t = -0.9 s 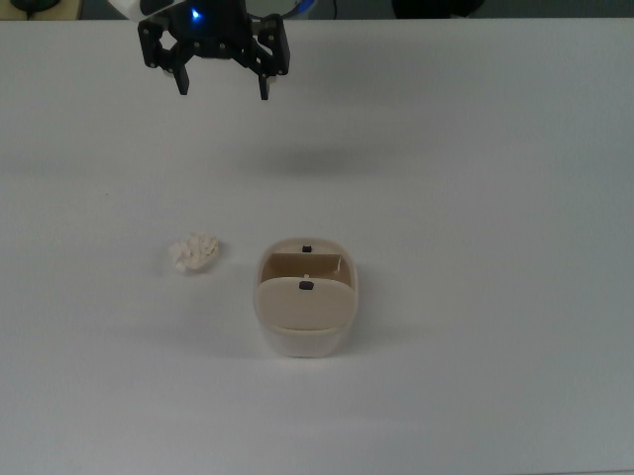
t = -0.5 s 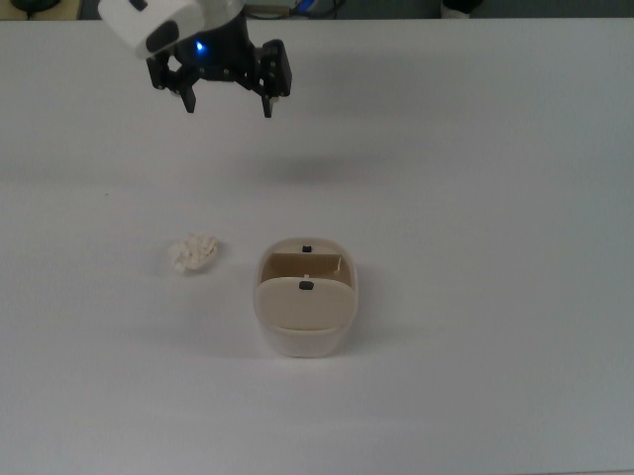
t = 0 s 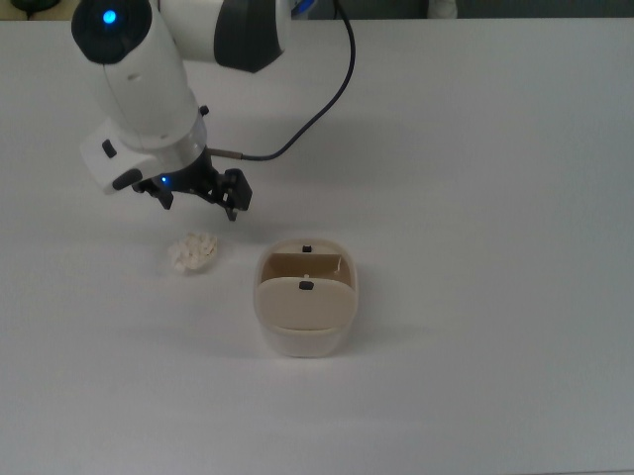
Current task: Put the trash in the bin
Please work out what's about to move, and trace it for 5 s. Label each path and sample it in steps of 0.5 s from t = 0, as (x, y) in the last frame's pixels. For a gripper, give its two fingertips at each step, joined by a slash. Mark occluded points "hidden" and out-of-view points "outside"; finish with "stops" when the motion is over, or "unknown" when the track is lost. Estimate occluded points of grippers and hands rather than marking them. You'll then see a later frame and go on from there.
crumpled white paper: (194, 252) (194, 252) (192, 253) (175, 257) (214, 243) (255, 250) (282, 264) hidden hidden hidden hidden
gripper: (172, 204)/(231, 215) (163, 233)/(218, 247) (168, 239)/(217, 251) (170, 244)/(193, 249) (190, 224)/(211, 227) (253, 248)/(274, 248) (272, 264)/(319, 263) (256, 245)/(326, 246) (187, 95)/(264, 104) (157, 54)/(233, 67) (162, 62)/(239, 70)

